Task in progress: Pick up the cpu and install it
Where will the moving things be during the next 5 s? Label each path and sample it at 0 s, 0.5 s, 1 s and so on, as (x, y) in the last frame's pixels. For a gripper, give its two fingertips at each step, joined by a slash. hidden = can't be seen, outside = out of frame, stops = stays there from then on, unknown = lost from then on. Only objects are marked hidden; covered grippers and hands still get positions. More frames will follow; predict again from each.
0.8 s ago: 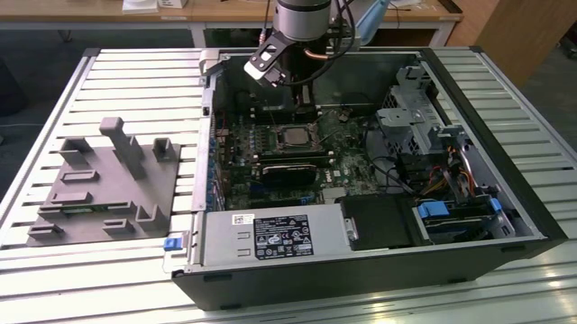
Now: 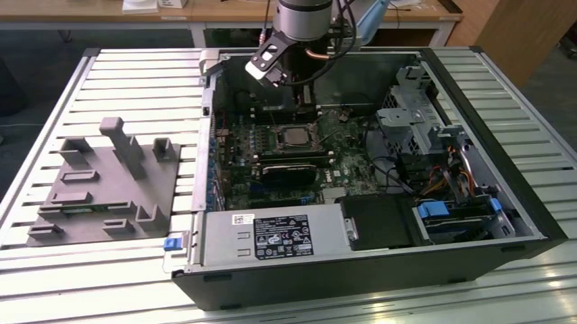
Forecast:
gripper: (300, 125)/(300, 124) (301, 125)/(301, 124) (301, 124)/(301, 123) (301, 122)/(301, 122) (301, 120)/(301, 120) (301, 118)/(301, 118) (302, 116)/(301, 116) (303, 116)/(303, 116) (307, 116)/(307, 116) (312, 116)/(312, 116) (315, 116)/(315, 116)

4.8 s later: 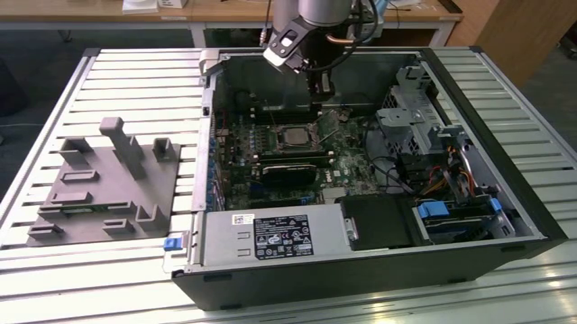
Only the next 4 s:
gripper: (314, 116)/(314, 116) (316, 118)/(315, 118) (317, 118)/(317, 118) (319, 118)/(319, 118) (321, 118)/(321, 118) (323, 118)/(323, 118) (327, 118)/(327, 118) (330, 118)/(330, 118) (333, 118)/(333, 118)

